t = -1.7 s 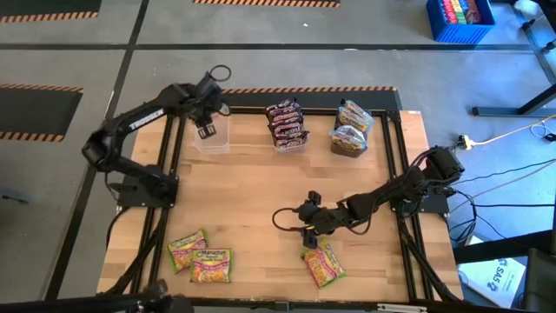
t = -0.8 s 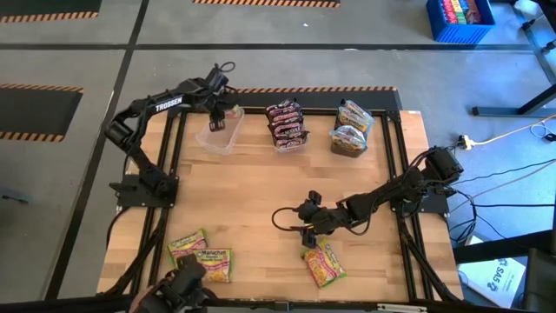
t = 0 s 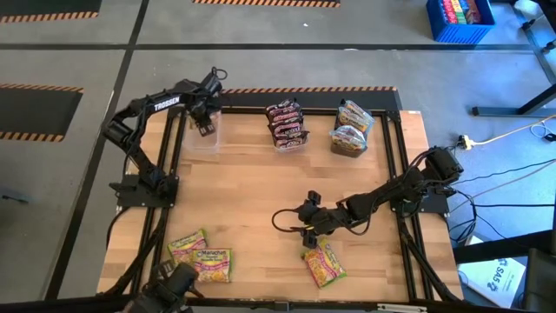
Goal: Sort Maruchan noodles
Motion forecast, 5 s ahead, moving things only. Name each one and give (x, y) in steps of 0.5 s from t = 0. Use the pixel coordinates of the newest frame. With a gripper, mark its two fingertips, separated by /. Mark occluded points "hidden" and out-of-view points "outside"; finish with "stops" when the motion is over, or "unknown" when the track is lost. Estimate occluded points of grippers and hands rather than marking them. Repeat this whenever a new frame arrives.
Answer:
green and pink Maruchan noodle packet: (323, 263) (323, 263) (323, 263) (323, 263) (323, 263) (323, 263) (323, 263) (323, 263) (321, 261) (315, 255) (309, 250)
robot's left gripper: (201, 118)/(203, 123) (208, 118)/(211, 123) (206, 111)/(210, 119) (204, 108)/(209, 116) (204, 107)/(210, 115) (200, 102)/(208, 111) (217, 101)/(225, 110) (259, 156)/(259, 168) (287, 211)/(286, 226) (300, 234)/(301, 246) (297, 246)/(298, 257)
robot's right gripper: (290, 227)/(292, 212) (289, 227)/(292, 213) (289, 230)/(291, 215) (289, 230)/(291, 215) (289, 233)/(290, 218) (289, 234)/(290, 219) (291, 238)/(291, 224) (317, 255)/(315, 239) (339, 288)/(336, 272) (342, 299)/(341, 292) (328, 267)/(328, 261)

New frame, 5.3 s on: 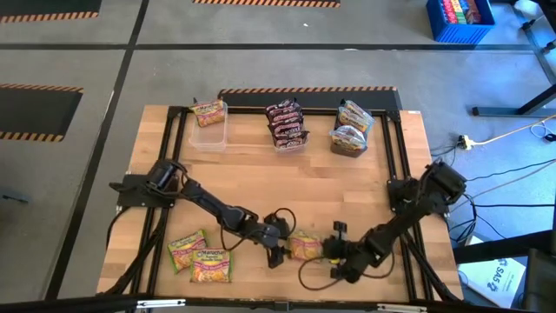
green and pink Maruchan noodle packet: (306, 246) (301, 236) (299, 234) (299, 233) (300, 233) (302, 234) (303, 233) (302, 232) (301, 231) (296, 229) (285, 218)
robot's left gripper: (289, 240)/(291, 252) (273, 223)/(277, 236) (281, 228)/(284, 242) (294, 251)/(295, 266) (291, 246)/(292, 260) (290, 244)/(292, 258) (293, 246)/(294, 259) (294, 239)/(297, 252) (295, 236)/(297, 250) (282, 240)/(283, 254) (266, 206)/(268, 220)
robot's right gripper: (319, 249)/(319, 244) (322, 239)/(323, 234) (316, 240)/(320, 226) (307, 225)/(314, 208) (299, 224)/(303, 208) (306, 235)/(308, 223) (311, 236)/(312, 225) (306, 236)/(308, 226) (300, 243)/(299, 231) (299, 237)/(299, 232) (291, 218)/(290, 213)

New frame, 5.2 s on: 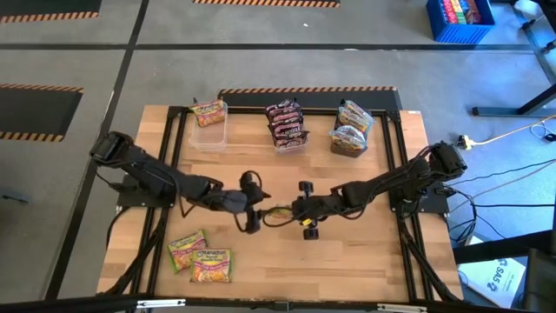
green and pink Maruchan noodle packet: (280, 212) (276, 199) (273, 186) (274, 199) (274, 205) (274, 205) (275, 206) (276, 207) (279, 206) (282, 206) (284, 206)
robot's left gripper: (271, 198)/(273, 211) (274, 206)/(274, 219) (248, 206)/(248, 220) (246, 199)/(246, 212) (258, 188)/(258, 202) (271, 191)/(271, 206) (281, 200)/(282, 212) (280, 201)/(281, 212) stops
robot's right gripper: (289, 217)/(289, 210) (287, 209)/(288, 203) (278, 193)/(278, 187) (274, 206)/(274, 200) (276, 209)/(276, 203) (275, 209)/(275, 203) (277, 210)/(276, 204) (277, 212)/(276, 205) (280, 213)/(279, 203) (298, 212)/(297, 201) (307, 215)/(307, 204)

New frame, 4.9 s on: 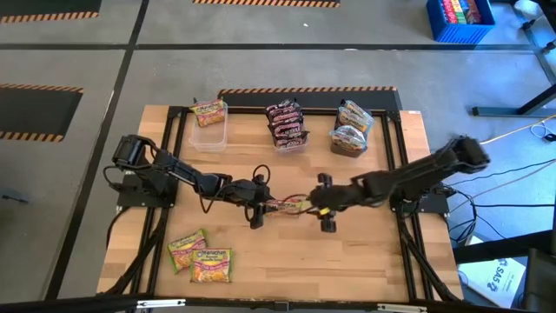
green and pink Maruchan noodle packet: (284, 206) (284, 206) (284, 207) (283, 207) (282, 207) (281, 208) (280, 207) (278, 205) (263, 191) (229, 148) (212, 124)
robot's left gripper: (278, 203)/(278, 210) (278, 202)/(279, 209) (278, 202)/(279, 209) (280, 202)/(281, 208) (280, 200)/(281, 209) (285, 199)/(285, 211) (280, 201)/(280, 214) (281, 204)/(281, 210) (261, 190)/(261, 197) (223, 143)/(225, 149) (206, 119)/(209, 125)
robot's right gripper: (307, 214)/(306, 204) (307, 208)/(309, 199) (295, 220)/(297, 204) (283, 218)/(285, 205) (284, 214)/(285, 208) (280, 214)/(281, 207) (279, 213)/(280, 206) (277, 213)/(279, 203) (281, 216)/(283, 202) (283, 207)/(285, 193) (283, 203)/(284, 190)

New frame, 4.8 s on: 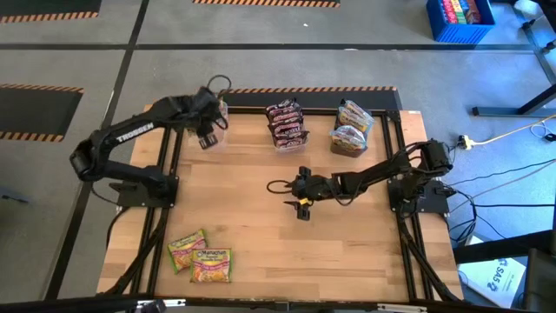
green and pink Maruchan noodle packet: (211, 265) (211, 265) (211, 265) (211, 265) (211, 265) (211, 265) (211, 265) (211, 265) (214, 268) (253, 259) (270, 242)
robot's left gripper: (207, 123)/(210, 129) (213, 116)/(216, 122) (217, 116)/(219, 121) (209, 113)/(214, 120) (207, 111)/(212, 119) (203, 102)/(209, 111) (231, 158)/(233, 168) (216, 225)/(218, 236) (206, 267)/(207, 280) (243, 259)/(243, 271) (266, 234)/(268, 245)
robot's right gripper: (283, 203)/(284, 189) (283, 203)/(284, 190) (283, 204)/(284, 190) (282, 203)/(283, 190) (282, 204)/(283, 190) (282, 206)/(283, 193) (282, 229)/(281, 215) (285, 244)/(285, 229) (285, 243)/(285, 229) (285, 241)/(285, 227) (289, 251)/(288, 236)

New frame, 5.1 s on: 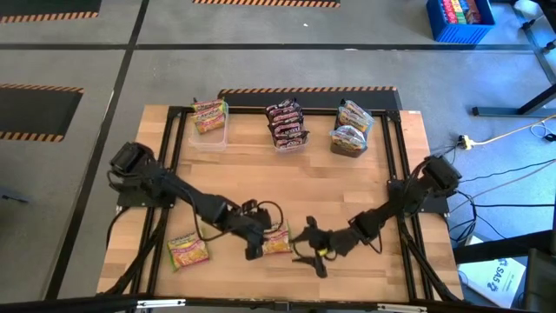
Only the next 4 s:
green and pink Maruchan noodle packet: (272, 238) (271, 239) (271, 240) (270, 241) (269, 242) (269, 241) (269, 239) (263, 224) (234, 155)
robot's left gripper: (267, 229)/(268, 240) (271, 217)/(273, 227) (270, 215)/(272, 227) (262, 222)/(265, 231) (263, 229)/(267, 237) (267, 237)/(269, 244) (267, 242)/(268, 247) (267, 229)/(266, 234) (235, 160)/(236, 167)
robot's right gripper: (290, 258)/(289, 243) (279, 273)/(277, 257) (280, 270)/(278, 254) (280, 269)/(279, 253) (280, 267)/(279, 251) (280, 268)/(279, 252) (281, 270)/(279, 254) (295, 241)/(294, 225) (293, 224)/(294, 209)

